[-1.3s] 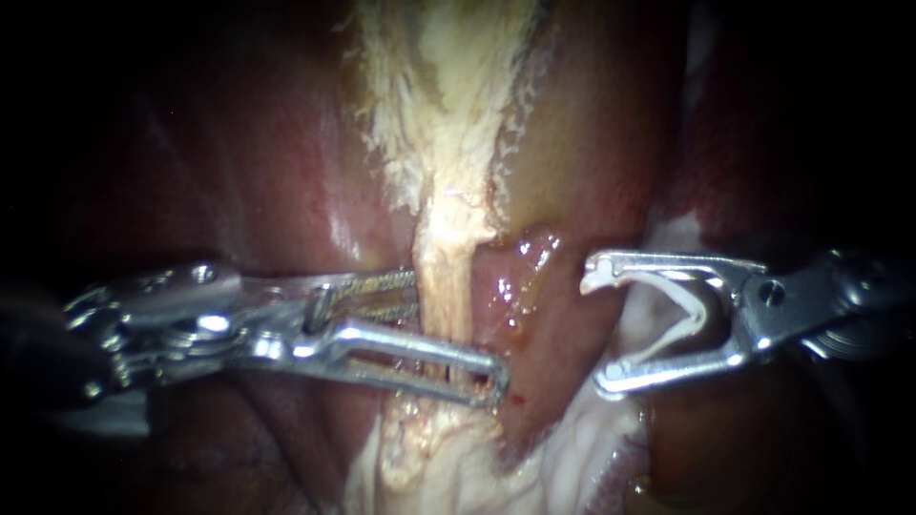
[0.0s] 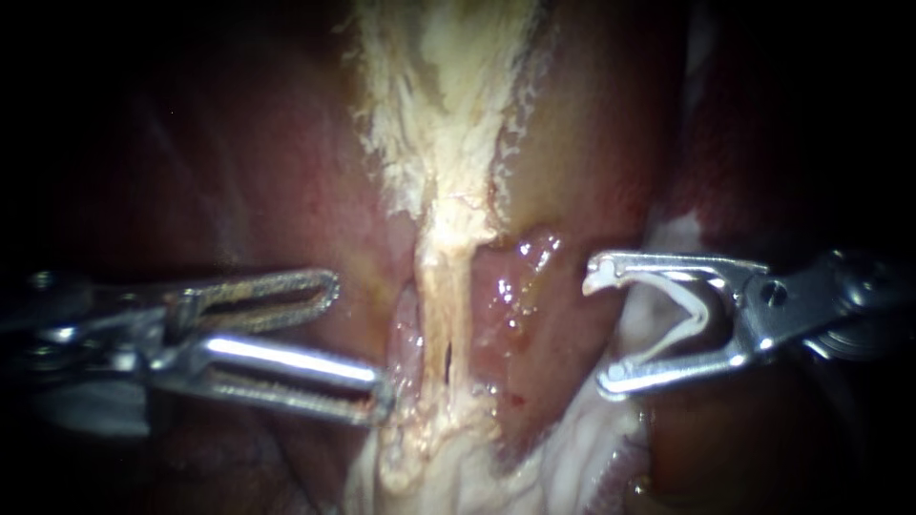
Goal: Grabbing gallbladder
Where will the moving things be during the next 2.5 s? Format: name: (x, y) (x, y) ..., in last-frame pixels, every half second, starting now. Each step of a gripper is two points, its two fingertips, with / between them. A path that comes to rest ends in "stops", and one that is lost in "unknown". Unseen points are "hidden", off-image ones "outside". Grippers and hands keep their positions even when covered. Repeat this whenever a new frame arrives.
pale yellow gallbladder: (445, 103) (448, 102) (451, 101) (454, 100) (467, 100) (458, 100)
left gripper: (338, 285)/(391, 398) (363, 242)/(422, 354) (387, 200)/(453, 310) (412, 157)/(484, 266) (459, 182)/(465, 192) (444, 183)/(448, 193)

